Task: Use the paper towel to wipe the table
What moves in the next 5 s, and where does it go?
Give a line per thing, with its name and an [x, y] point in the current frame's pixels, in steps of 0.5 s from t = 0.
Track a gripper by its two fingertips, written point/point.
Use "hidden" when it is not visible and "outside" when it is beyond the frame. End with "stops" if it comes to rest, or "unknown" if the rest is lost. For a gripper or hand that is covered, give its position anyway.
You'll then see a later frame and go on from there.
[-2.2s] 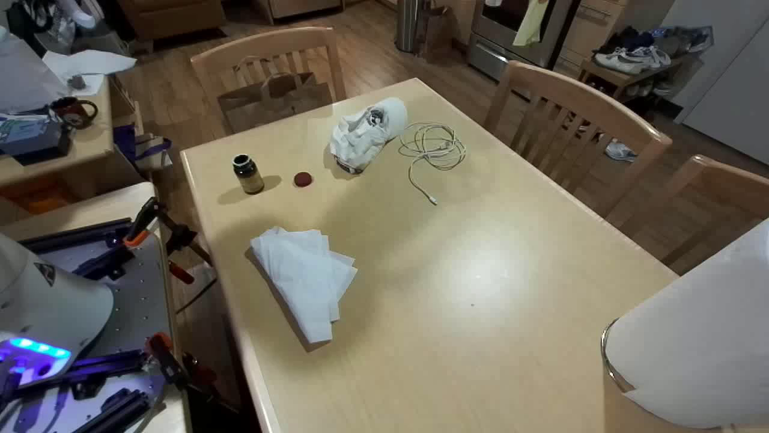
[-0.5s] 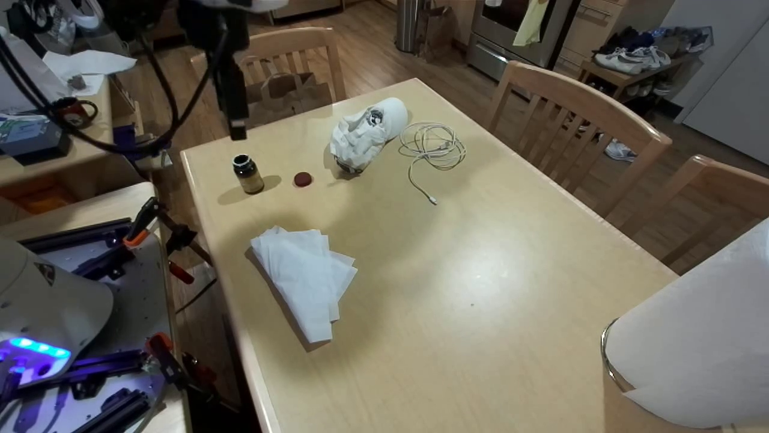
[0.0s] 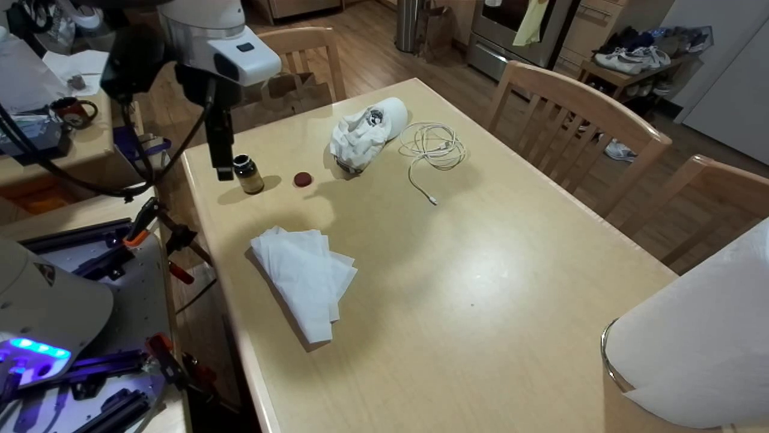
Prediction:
white paper towel: [304, 274] [304, 274] [304, 274] [304, 274] [304, 274] [305, 274] [299, 281] [309, 291] [339, 296] [363, 268] [376, 220]
gripper: [226, 178]/[224, 145] [223, 191]/[236, 156] [223, 210]/[245, 174] [224, 222]/[263, 194] [226, 248]/[273, 231] [231, 262]/[278, 250] [242, 267]/[271, 259] [261, 272]/[266, 270] [292, 274]/[297, 272] [317, 246]/[320, 244] [341, 199]/[343, 197]

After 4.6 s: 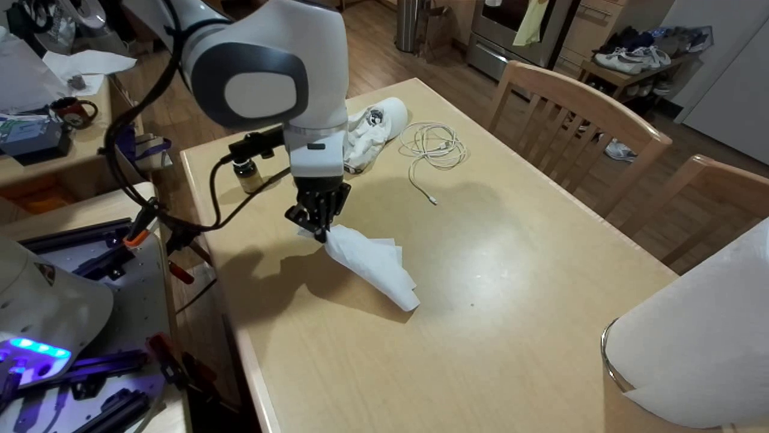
white paper towel: [368, 261] [377, 212] [374, 192] [341, 241] [317, 279] [335, 279] [365, 238] [380, 189] [369, 172] [363, 206] [367, 242]
gripper: [321, 240]/[324, 238] [343, 187]/[345, 185] [341, 177]/[342, 176] [299, 256]/[300, 254] [267, 296]/[269, 294] [277, 301]/[280, 299] [330, 233]/[331, 231] [359, 168]/[359, 167] [350, 150]/[349, 149] [335, 218]/[334, 217] [339, 262]/[339, 261]

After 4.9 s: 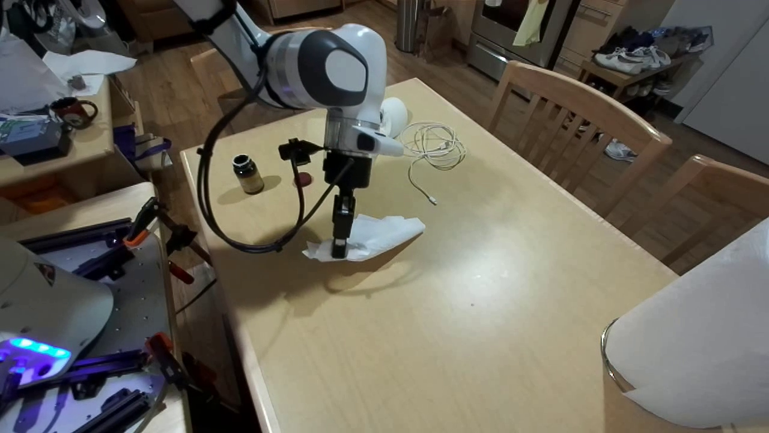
white paper towel: [367, 237] [370, 274] [376, 290] [378, 294] [369, 277] [360, 259] [356, 264] [348, 306] [342, 329] stops
gripper: [339, 258]/[339, 257] [333, 301]/[334, 300] [319, 356]/[321, 355] [338, 276]/[339, 275] [349, 217]/[349, 216] [340, 232]/[339, 231] [323, 282]/[323, 280] [308, 314]/[309, 313] [305, 306]/[314, 298] [321, 236]/[329, 218] [317, 195]/[314, 174]

